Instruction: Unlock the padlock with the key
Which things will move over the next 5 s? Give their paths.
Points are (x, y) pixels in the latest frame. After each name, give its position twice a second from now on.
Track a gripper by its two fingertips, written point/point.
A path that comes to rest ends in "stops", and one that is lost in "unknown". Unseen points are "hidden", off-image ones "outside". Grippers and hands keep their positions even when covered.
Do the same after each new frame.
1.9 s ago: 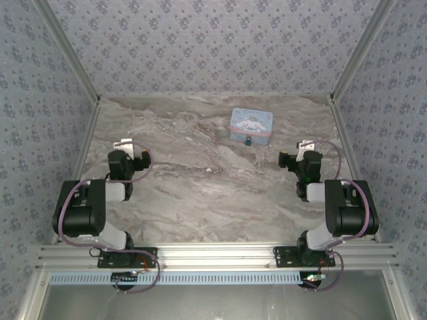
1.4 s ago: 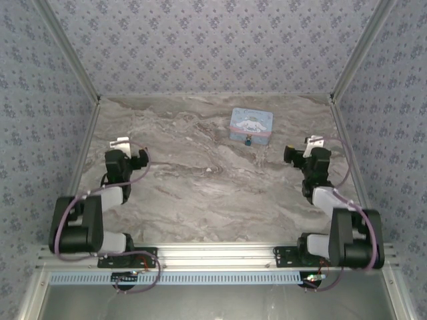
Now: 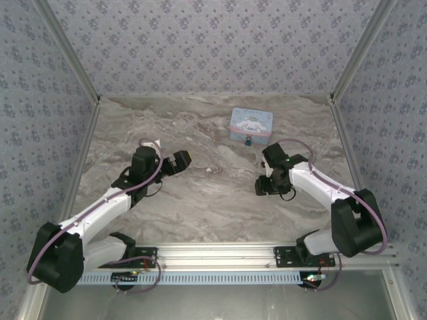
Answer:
small silver key: (257, 161) (257, 161) hidden hidden hidden hidden (218, 158) (209, 158) (201, 163) (199, 166) (199, 166)
robot's left gripper: (172, 162)/(189, 155) (172, 164)/(189, 157) (173, 163)/(190, 156) (173, 164)/(190, 157) (173, 161)/(190, 154) (189, 156)/(200, 153) (195, 151)/(202, 143) (199, 165)/(202, 154) (203, 167)/(205, 157) (199, 169)/(201, 161) (198, 169)/(200, 161)
robot's right gripper: (260, 192)/(273, 191) (257, 191)/(264, 190) (259, 192)/(263, 191) (260, 191)/(262, 191) (254, 188)/(254, 188) (234, 161)/(235, 162) (223, 155)/(223, 155) (213, 154)/(213, 154) (204, 159)/(205, 159) (203, 162)/(204, 162) (205, 164)/(205, 164)

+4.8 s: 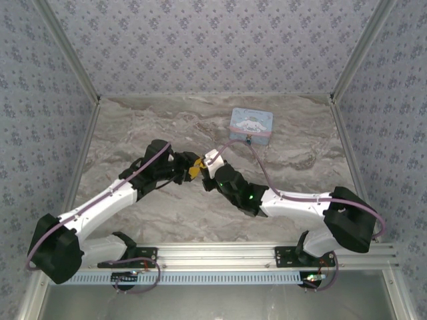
small silver key: (199, 166) (200, 167) (200, 167) (198, 165) (196, 163) (192, 152) (196, 146) (196, 148) stops
robot's left gripper: (198, 169)/(200, 161) (198, 170)/(200, 162) (198, 169)/(200, 163) (198, 166)/(198, 166) (193, 161)/(193, 161) (188, 149)/(188, 149) (192, 141)/(192, 141) (195, 142)/(195, 142) (194, 142)/(194, 142) (193, 141)/(193, 141) (193, 138)/(193, 138)
robot's right gripper: (203, 164)/(203, 163) (205, 164)/(206, 164) (204, 165)/(204, 165) (205, 166)/(205, 166) (207, 165)/(214, 160) (216, 155)/(222, 154) (210, 147)/(213, 150) (203, 145)/(204, 148) (196, 148)/(197, 151) (199, 149)/(199, 152) (198, 153)/(199, 154)

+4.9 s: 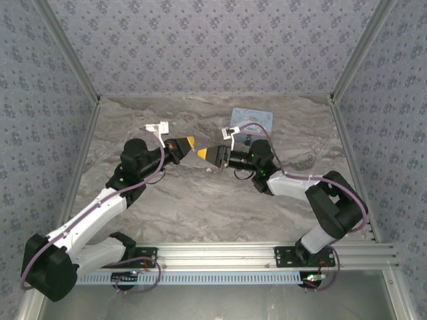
light blue cartoon tin box: (251, 127) (251, 127) (251, 127) (251, 127) (251, 127) (251, 127) (251, 127) (251, 127) (251, 127) (251, 127) (243, 137)
small blue padlock: (248, 141) (248, 141) (248, 141) (248, 141) (248, 141) (248, 141) (248, 141) (248, 141) (248, 141) (248, 141) (241, 151)
small silver key: (195, 150) (195, 149) (194, 148) (194, 147) (194, 148) (195, 149) (208, 156) (236, 168) (254, 178) (260, 181) (259, 181)
robot's left gripper: (193, 139)/(193, 139) (193, 138)/(193, 138) (194, 137)/(194, 137) (194, 137)/(194, 137) (194, 139)/(194, 139) (194, 139)/(194, 139) (190, 139)/(199, 137) (200, 132)/(217, 126) (218, 124)/(232, 117) (225, 129)/(237, 121) (226, 135)/(232, 131)
robot's right gripper: (199, 152)/(200, 154) (196, 152)/(197, 152) (196, 149)/(196, 149) (196, 148)/(196, 148) (196, 147)/(197, 148) (196, 147)/(197, 147) (206, 153)/(206, 153) (242, 169)/(242, 169) (260, 178)/(260, 178) (263, 181)/(263, 182) (264, 181)/(264, 181)

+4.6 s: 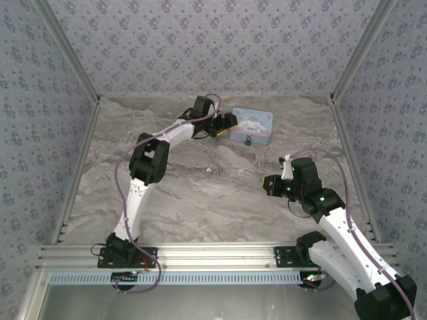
light blue cartoon tin box: (251, 127) (241, 139) (232, 152) (222, 164) (215, 162) (215, 160) (214, 160) (214, 160) (215, 160) (217, 158) (218, 157)
small blue padlock: (248, 141) (239, 154) (229, 167) (220, 181) (210, 179) (209, 177) (209, 177) (209, 177) (209, 176) hidden hidden
small silver key: (260, 182) (259, 181) (257, 179) (256, 178) (248, 173) (242, 169) (227, 166) stops
robot's left gripper: (226, 131)/(237, 124) (224, 137)/(231, 133) (211, 153)/(217, 151) (198, 167)/(205, 165) (189, 164)/(197, 161) (178, 163)/(194, 160) (176, 174)/(192, 174) (194, 183)/(205, 182) (203, 178)/(214, 180) (208, 174)/(217, 176) (210, 173)/(216, 175)
robot's right gripper: (263, 182)/(263, 182) (264, 181)/(265, 181) (263, 181)/(263, 181) (258, 180)/(259, 180) (250, 176)/(250, 176) (244, 171)/(244, 171) (230, 165)/(230, 165) stops

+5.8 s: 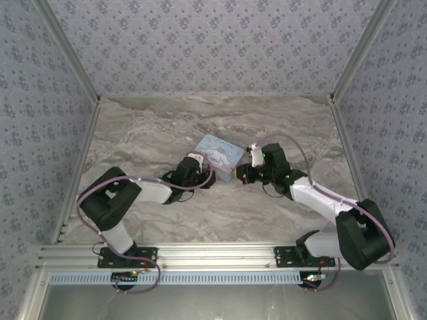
small silver key: (233, 173) (230, 187) (225, 183) (224, 180) (223, 178) (223, 175) (223, 174) (223, 173) (222, 172) (220, 170) (218, 170)
robot's right gripper: (235, 171)/(235, 171) (231, 187)/(231, 187) (227, 186)/(228, 186) (225, 184)/(225, 184) (224, 183)/(225, 183) (223, 180)/(223, 180) (223, 179)/(223, 178) (223, 178)/(223, 178) (222, 177)/(222, 177) (221, 174)/(221, 174) (219, 174)/(220, 174)

